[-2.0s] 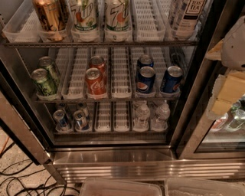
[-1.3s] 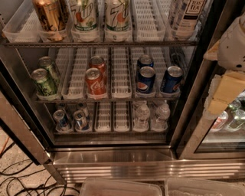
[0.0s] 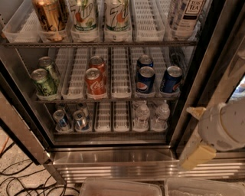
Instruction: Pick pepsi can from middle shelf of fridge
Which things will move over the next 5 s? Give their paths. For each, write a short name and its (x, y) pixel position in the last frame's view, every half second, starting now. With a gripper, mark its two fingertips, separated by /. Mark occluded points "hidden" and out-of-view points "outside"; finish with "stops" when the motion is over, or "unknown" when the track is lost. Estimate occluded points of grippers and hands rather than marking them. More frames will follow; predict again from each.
robot gripper: (181, 168)/(187, 109) (173, 165)/(185, 111) (170, 163)/(184, 111) (163, 148)/(188, 107) (162, 126)/(201, 104) (169, 116)/(205, 104) (171, 113)/(207, 104) (158, 123)/(200, 112) (146, 133)/(194, 120) (134, 133)/(183, 113) (129, 131)/(180, 110)

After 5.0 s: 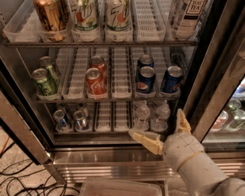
robot gripper: (129, 131)/(180, 110) (108, 131)/(158, 105) (110, 124)/(161, 105) (125, 113)/(177, 107) (132, 109)/(185, 107) (136, 107)/(188, 107) (139, 106)/(192, 107) (147, 102)/(184, 103) (152, 100)/(178, 101) (152, 93)/(179, 94) (152, 86)/(179, 87)

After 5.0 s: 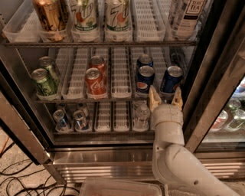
blue Pepsi can: (171, 80) (171, 80) (171, 80) (171, 79) (171, 79) (171, 79) (171, 79) (172, 78) (174, 77) (175, 82) (180, 88)
robot gripper: (152, 86)/(179, 87) (154, 82)/(180, 85) (155, 80)/(181, 83) (156, 79)/(183, 80) (157, 78)/(183, 79) (158, 78)/(182, 79) (158, 78)/(181, 79) (159, 77)/(183, 78) (160, 75)/(185, 77) (160, 80)/(187, 82) (165, 87)/(192, 87)

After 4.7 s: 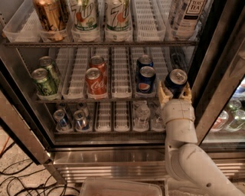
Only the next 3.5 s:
blue Pepsi can: (176, 84) (182, 90) (188, 95) (189, 100) (181, 104) (173, 109) (165, 116) (160, 121)
robot gripper: (161, 82)/(188, 83) (167, 90)/(195, 89) (172, 97)/(201, 94) (174, 103)/(201, 97) (166, 109)/(194, 100) (158, 117)/(185, 104) (149, 126)/(177, 111) (144, 132)/(171, 116)

